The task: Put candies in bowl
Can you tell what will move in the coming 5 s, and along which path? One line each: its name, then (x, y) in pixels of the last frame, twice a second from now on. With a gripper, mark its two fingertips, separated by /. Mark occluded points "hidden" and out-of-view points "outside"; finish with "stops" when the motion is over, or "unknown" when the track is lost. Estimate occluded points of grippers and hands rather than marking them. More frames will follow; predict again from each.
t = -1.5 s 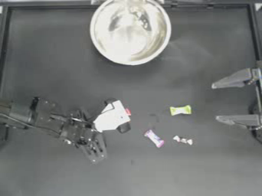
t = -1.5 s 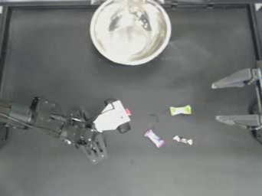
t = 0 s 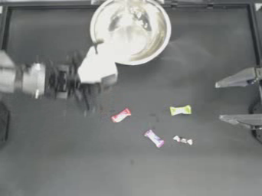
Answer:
left gripper: (103, 77)/(104, 81) (114, 48)/(115, 53) (125, 20)/(127, 24) (129, 19)/(133, 30) (130, 22)/(137, 44) (135, 33)/(138, 59) (104, 69)/(105, 94) (76, 79)/(76, 104) (67, 86)/(67, 110) (64, 89)/(65, 113) (63, 89)/(64, 113)
right gripper: (216, 85)/(219, 117) (216, 85)/(220, 117) (216, 85)/(220, 117) (216, 85)/(220, 117) (215, 86)/(220, 117) (215, 86)/(220, 117) (217, 83)/(221, 114) (215, 80)/(217, 109) (204, 81)/(204, 108) (192, 87)/(193, 114) (181, 92)/(182, 115)

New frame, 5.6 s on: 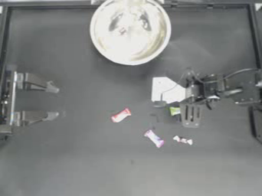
green wrapped candy: (181, 110) (181, 110) (180, 113) (173, 100) (162, 72) (151, 28) (137, 19) (132, 27) (120, 47) stops
left gripper: (59, 90)/(59, 114) (59, 90)/(59, 114) (59, 91)/(59, 114) (59, 91)/(59, 115) (59, 91)/(59, 115) (59, 91)/(59, 115) (61, 92)/(61, 115) (61, 92)/(61, 115) (61, 91)/(61, 114) (60, 91)/(60, 114) (66, 90)/(67, 113)
right gripper: (175, 97)/(176, 119) (174, 100)/(175, 121) (175, 108)/(176, 118) (170, 97)/(170, 103) (159, 68)/(158, 74) (148, 25)/(146, 30) (134, 17)/(132, 23) (132, 15)/(127, 27) (135, 11)/(128, 34) (150, 34)/(145, 62) (172, 61)/(170, 89)

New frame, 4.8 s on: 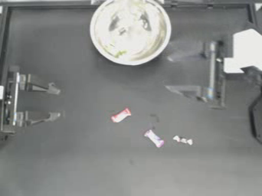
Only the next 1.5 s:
left gripper: (60, 92)/(60, 115) (75, 88)/(77, 111) (90, 85)/(94, 107) (98, 83)/(104, 104)
right gripper: (168, 58)/(165, 86) (179, 65)/(178, 94) (190, 72)/(190, 101) (196, 76)/(197, 105)

